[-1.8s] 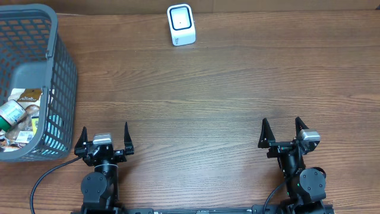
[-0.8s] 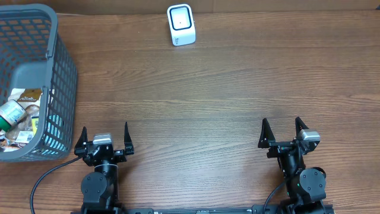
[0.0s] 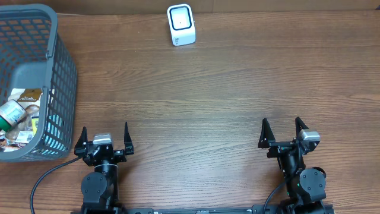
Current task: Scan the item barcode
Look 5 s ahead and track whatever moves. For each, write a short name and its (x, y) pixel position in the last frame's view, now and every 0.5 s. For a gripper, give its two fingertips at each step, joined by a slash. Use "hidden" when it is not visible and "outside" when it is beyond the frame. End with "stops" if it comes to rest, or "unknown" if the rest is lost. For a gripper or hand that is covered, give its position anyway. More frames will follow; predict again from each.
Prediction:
yellow highlighter: (36, 128) (36, 128) (36, 128) (36, 128) (36, 128) (36, 128) (36, 128) (36, 128) (36, 128) (36, 128) (43, 132)
left gripper: (84, 127)/(126, 122) (82, 116)/(127, 114) (80, 106)/(128, 106) (66, 88)/(109, 92) (44, 64)/(78, 74) (22, 39)/(47, 56) (5, 66)/(21, 80) (11, 81)/(26, 92) (18, 101)/(33, 106) (7, 115)/(23, 120) (6, 118)/(23, 123)

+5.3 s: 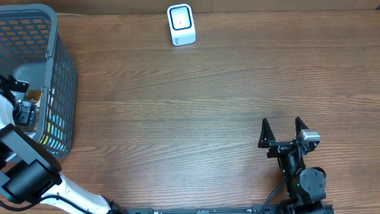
left gripper: (7, 119)/(24, 124) (6, 111)/(21, 116) (0, 90)/(14, 96) (17, 60)/(37, 64) (87, 57)/(107, 65) (133, 83)/(149, 95) (147, 96)/(165, 107) (161, 108)/(180, 118) (164, 95)/(184, 104) (167, 64)/(188, 74) (68, 36)/(87, 49)

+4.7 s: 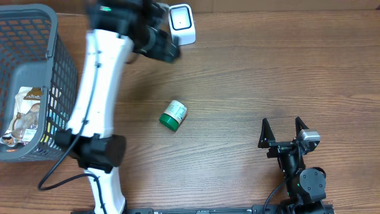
yellow highlighter: (47, 134) (47, 134) (47, 134) (49, 133) (50, 132) (54, 129) (59, 123) (62, 121) (58, 125) stops
left gripper: (153, 52)/(175, 61) (12, 25)/(28, 42) (0, 67)/(6, 77) (10, 87)/(20, 95) (19, 108)/(34, 112) (24, 112)/(39, 115) (26, 112)/(40, 115) (26, 112)/(40, 115) (15, 97)/(29, 99) (4, 91)/(19, 92) (10, 96)/(26, 92)

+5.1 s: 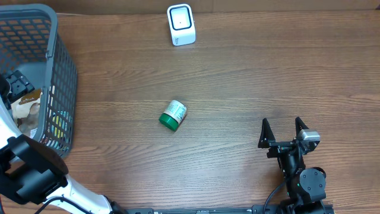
cream and brown snack pouch: (31, 117) (31, 117) (31, 117) (31, 117) (30, 117) (29, 117) (28, 117) (28, 117) (28, 117) (23, 82) (62, 58)
left gripper: (12, 97)/(28, 93) (20, 103)/(35, 101) (25, 107)/(39, 105) (26, 109)/(39, 108) (8, 92)/(23, 88) (17, 107)/(31, 102) (23, 117)/(37, 112) (24, 117)/(36, 114) (26, 118)/(36, 115) (14, 83)/(24, 80) (55, 59)/(65, 54)

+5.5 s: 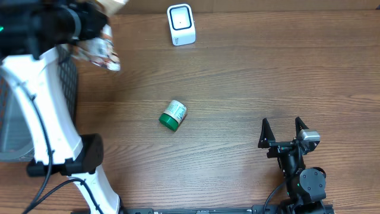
cream and brown snack pouch: (101, 33) (134, 79) (133, 96) stops
yellow highlighter: hidden hidden (55, 130) hidden (55, 130) (54, 131) (54, 134) (53, 133) (41, 113) (28, 81) (30, 77)
left gripper: (96, 34)/(106, 28) (128, 78)/(139, 76) (128, 91)/(153, 89) (94, 57)/(115, 52) (29, 94)/(48, 82) (13, 114)/(29, 103) (28, 124)/(41, 118) (33, 127)/(44, 122) (23, 110)/(33, 104) (0, 53)/(7, 45) (52, 62)/(64, 23)

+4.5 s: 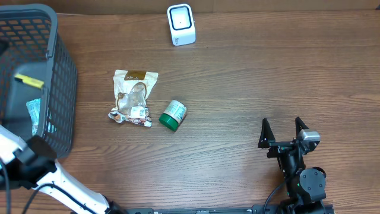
left gripper: (0, 53)/(7, 45) (52, 62)/(64, 23) (91, 58)/(107, 21) (91, 58)/(106, 21) (91, 58)/(106, 21) (91, 58)/(106, 21) (91, 58)/(106, 21) (91, 58)/(106, 21) (73, 52)/(82, 13) outside (7, 94)/(23, 80)

